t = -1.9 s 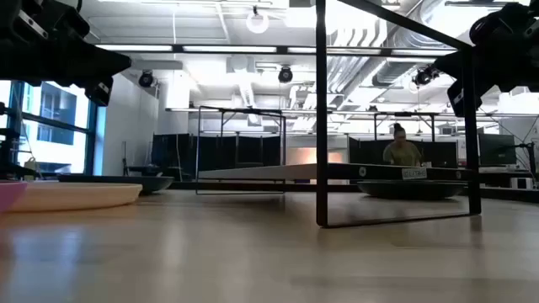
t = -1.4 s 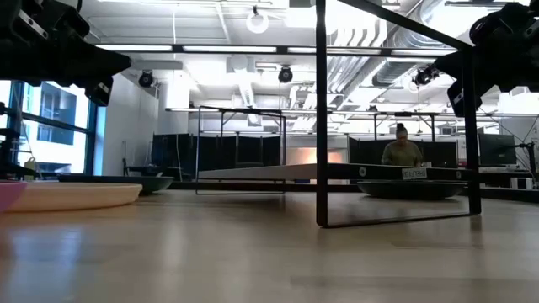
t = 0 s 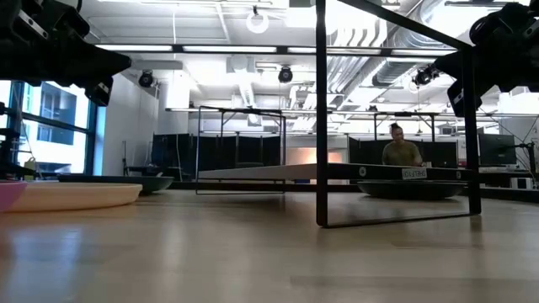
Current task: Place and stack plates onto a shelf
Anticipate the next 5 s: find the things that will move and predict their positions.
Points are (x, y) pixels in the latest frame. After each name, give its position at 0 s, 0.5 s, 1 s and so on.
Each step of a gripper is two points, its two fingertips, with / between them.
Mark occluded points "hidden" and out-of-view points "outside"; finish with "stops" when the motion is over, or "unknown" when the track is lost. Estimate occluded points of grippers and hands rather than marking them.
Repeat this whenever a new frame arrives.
robot's right gripper: (436, 67)/(436, 67) (436, 67)/(435, 67) (436, 67)/(436, 67) (436, 67)/(436, 67) (436, 67)/(436, 67) (436, 67)/(436, 67) (436, 67)/(436, 67) (436, 67)/(436, 67) (436, 67)/(436, 67) (430, 49)/(430, 50) (412, 36)/(412, 37)

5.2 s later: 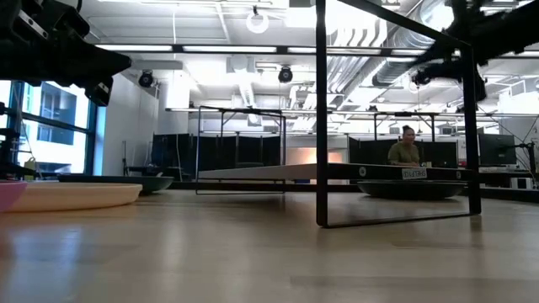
black plate: (411, 188) (411, 188) (411, 188) (407, 187) (380, 148) (349, 88) (347, 126) (349, 146) stops
robot's right gripper: (406, 75)/(410, 83) (428, 157)/(455, 167) (441, 184)/(472, 191) (450, 193)/(458, 195) (418, 156)/(418, 156) (377, 100)/(377, 100) (362, 131)/(362, 131) (365, 144)/(365, 144) (364, 145)/(365, 145) (366, 144)/(370, 149) (383, 110)/(389, 117)

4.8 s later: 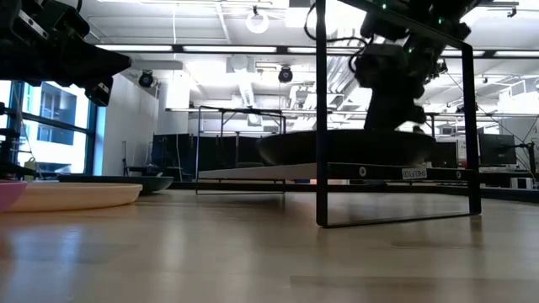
dark green plate: (115, 184) (115, 184) (115, 184) (115, 184) (115, 184) (115, 184) (115, 184) (115, 184) (115, 184) (109, 181) (99, 174)
robot's left gripper: (132, 63)/(132, 63) (132, 63)/(132, 63) (132, 63)/(132, 63) (132, 63)/(132, 63) (135, 16)/(135, 16) (161, 33)/(164, 19) (116, 86)/(128, 76) (115, 132)/(126, 131) (117, 171)/(128, 173) (124, 187)/(134, 190) (122, 171)/(123, 171)
robot's right gripper: (369, 129)/(374, 137) (412, 95)/(418, 109) (378, 26)/(372, 49) (375, 3)/(369, 29) outside/(366, 20) outside/(366, 15) outside/(368, 0) outside/(368, 3) outside/(367, 6) outside/(367, 7) outside/(367, 10)

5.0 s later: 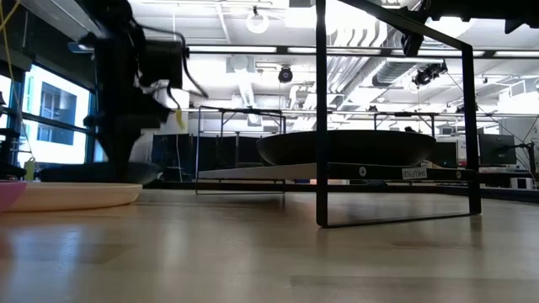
dark green plate: (99, 174) (160, 115) (220, 56) (276, 44) (306, 61) (323, 78) (339, 94) (344, 118) (346, 139) stops
robot's left gripper: (122, 171)/(123, 171) (147, 86)/(147, 86) (217, 9)/(217, 9) (280, 2)/(280, 2) (283, 53)/(283, 53) (281, 91)/(281, 91) (292, 98)/(292, 98) (308, 95)/(301, 95) (270, 84)/(260, 74) (266, 6)/outside outside
robot's right gripper: outside/(367, 10) outside/(366, 14) outside/(367, 13) outside/(366, 14) outside outside outside outside stops

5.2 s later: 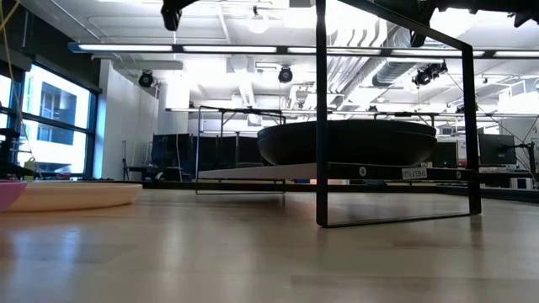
light orange plate: (67, 196) (67, 196) (67, 196) (67, 196) (64, 196) (115, 162) (202, 104) (230, 117) (243, 148) (247, 160) (247, 162)
robot's left gripper: outside (134, 111)/(148, 99) (56, 143)/(75, 127) (50, 186)/(68, 175) (58, 210)/(70, 207) (96, 146)/(96, 146) (200, 57)/(200, 57) (234, 124)/(234, 124) (243, 138)/(242, 139) (246, 134)/(243, 135) (252, 60)/(256, 49)
robot's right gripper: outside outside/(374, 5) outside/(374, 14) outside/(374, 17) stops

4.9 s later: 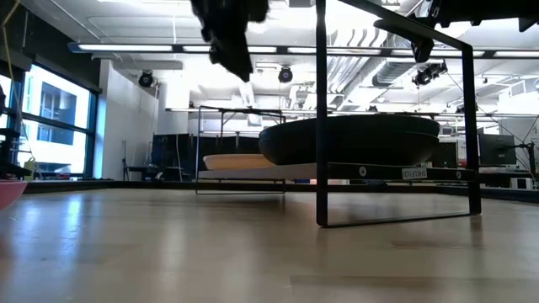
robot's left gripper: (248, 81)/(251, 73) outside outside outside outside outside outside outside outside outside outside
robot's right gripper: outside/(374, 23) outside/(366, 13) outside/(364, 15) outside outside outside outside outside outside outside (322, 86)/(322, 86)

